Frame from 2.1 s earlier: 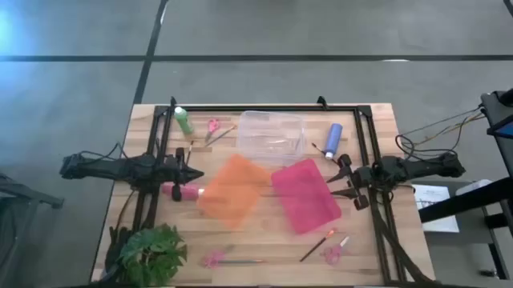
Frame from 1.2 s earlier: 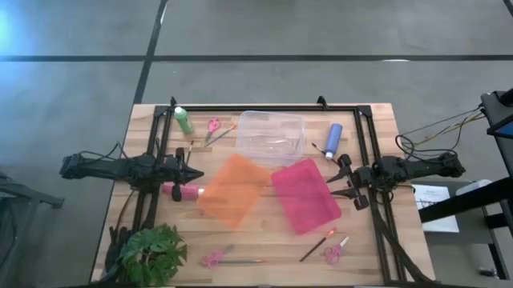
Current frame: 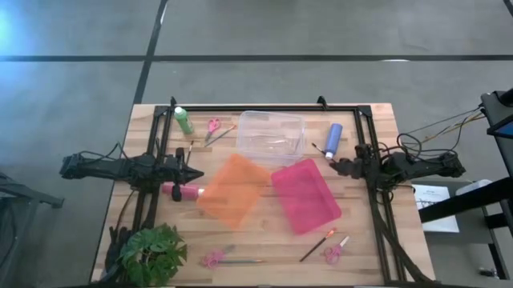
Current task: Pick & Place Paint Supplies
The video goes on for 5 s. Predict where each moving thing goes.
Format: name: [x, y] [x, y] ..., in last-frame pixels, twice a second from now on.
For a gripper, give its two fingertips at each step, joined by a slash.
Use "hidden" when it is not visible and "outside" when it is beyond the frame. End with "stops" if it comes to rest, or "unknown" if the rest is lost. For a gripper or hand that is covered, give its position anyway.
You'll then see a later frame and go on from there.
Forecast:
robot's left gripper: [204, 175]/[204, 175] [204, 166]/[204, 166] [200, 153]/[200, 153] [148, 107]/[147, 110] [156, 107]/[167, 119] [184, 174]/[184, 185] [172, 198]/[174, 207] [177, 174]/[185, 172] [189, 139]/[197, 140] [189, 139]/[198, 140] [191, 147]/[196, 146]
robot's right gripper: [335, 165]/[329, 165] [343, 153]/[337, 151] [351, 142]/[345, 140] [367, 135]/[360, 129] [363, 126]/[359, 118] [349, 133]/[347, 126] [341, 139]/[339, 132] [340, 137]/[339, 130] [340, 134]/[339, 127] [335, 137]/[334, 130] [335, 137]/[334, 130]

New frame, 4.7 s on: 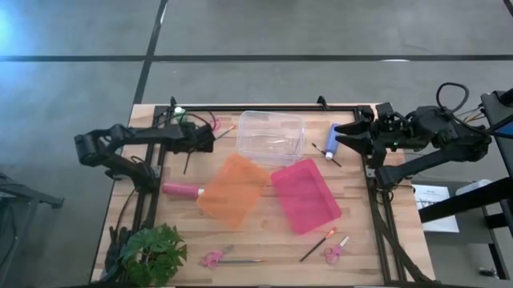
thin black paintbrush: [188, 158] [188, 158] [188, 158] [188, 158] [191, 157] [198, 159] [203, 163] [213, 174] [224, 186] [229, 189] [234, 191]
robot's left gripper: [187, 144]/[195, 145] [190, 146]/[195, 146] [189, 144]/[195, 143] [190, 144]/[195, 143] [191, 145]/[194, 145] [199, 151]/[199, 151] [215, 145]/[215, 145] [228, 166]/[228, 166] [237, 170]/[237, 170] [237, 168]/[241, 171] [239, 156]/[241, 161]
robot's right gripper: [335, 137]/[334, 130] [335, 137]/[334, 130] [335, 137]/[334, 130] [335, 138]/[334, 130] [336, 138]/[334, 131] [335, 139]/[333, 132] [330, 141]/[329, 134] [329, 141]/[328, 134] [329, 141]/[328, 134] [329, 142]/[328, 135] [319, 167]/[316, 159]

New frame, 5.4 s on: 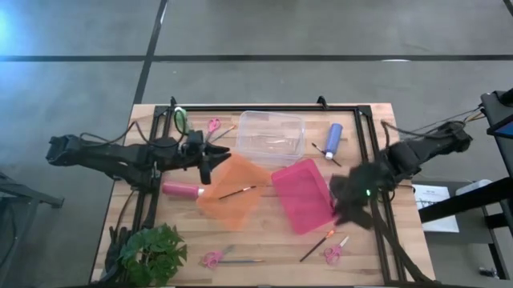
robot's right gripper: [337, 228]/[334, 219] outside/[348, 286] [354, 261]/[353, 250] [340, 246]/[343, 236] [337, 249]/[340, 240] [335, 240]/[338, 230] [334, 239]/[336, 230] [332, 241]/[334, 232] [330, 245]/[332, 236] [325, 238]/[328, 229] [326, 236]/[329, 227]

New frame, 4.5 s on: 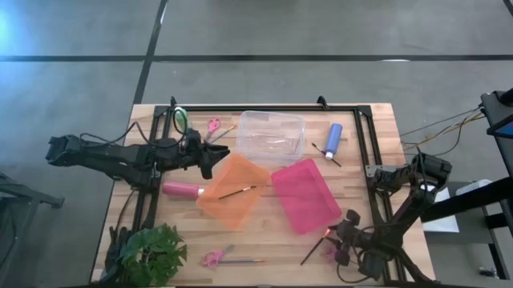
black paintbrush with orange bristles: [315, 247] [312, 248] [308, 249] [307, 247] [306, 247] [302, 252] [298, 254] [277, 229] [257, 203] [250, 191] [236, 195]
robot's right gripper: [325, 238]/[328, 229] [326, 236]/[329, 227] [325, 247]/[327, 239] [327, 246]/[329, 238] [328, 243]/[328, 241] [328, 251]/[328, 251] [321, 251]/[321, 251] [303, 226]/[303, 226] [277, 198]/[277, 198] [254, 186]/[254, 186] [246, 188]/[246, 188]

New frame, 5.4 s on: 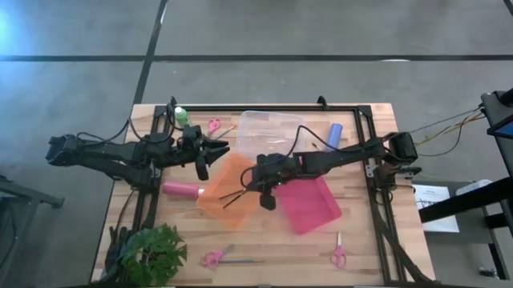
robot's left gripper: [229, 144]/[230, 149] [229, 147]/[230, 153] [234, 174]/[233, 181] [253, 185]/[253, 192] [245, 179]/[245, 186] [227, 177]/[227, 184] [216, 176]/[216, 182] [218, 180]/[217, 187] stops
robot's right gripper: [246, 189]/[246, 187] [248, 185]/[249, 174] [267, 189]/[267, 178] [286, 212]/[284, 201] [283, 252]/[278, 240] [260, 280]/[258, 268] [261, 270]/[260, 258] [261, 265]/[261, 253] [259, 265]/[259, 253] [259, 268]/[258, 256] [260, 262]/[260, 258]

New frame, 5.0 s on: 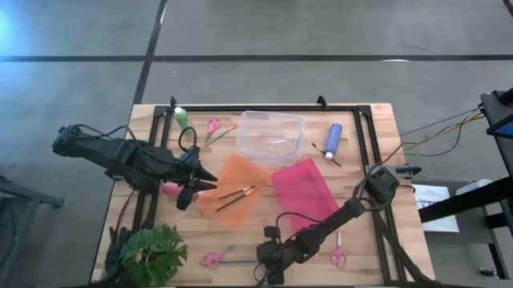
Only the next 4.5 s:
blue paintbrush: [241, 261] [244, 260] [250, 263] [250, 240] [242, 210] [235, 192] [236, 193] [237, 192] [236, 199] [236, 199]
robot's left gripper: [218, 181]/[217, 188] [218, 181]/[217, 188] [218, 181]/[217, 188] [221, 183]/[219, 191] [221, 179]/[220, 187] [222, 172]/[222, 180] [222, 167]/[222, 174] [222, 165]/[223, 172] stops
robot's right gripper: [260, 262]/[260, 258] [266, 263]/[266, 263] [270, 264]/[270, 264] [266, 244]/[266, 244] [257, 209]/[257, 209] [252, 185]/[252, 185] [248, 185]/[248, 185] [248, 182]/[248, 182] [251, 184]/[248, 175] [272, 180]/[272, 171]

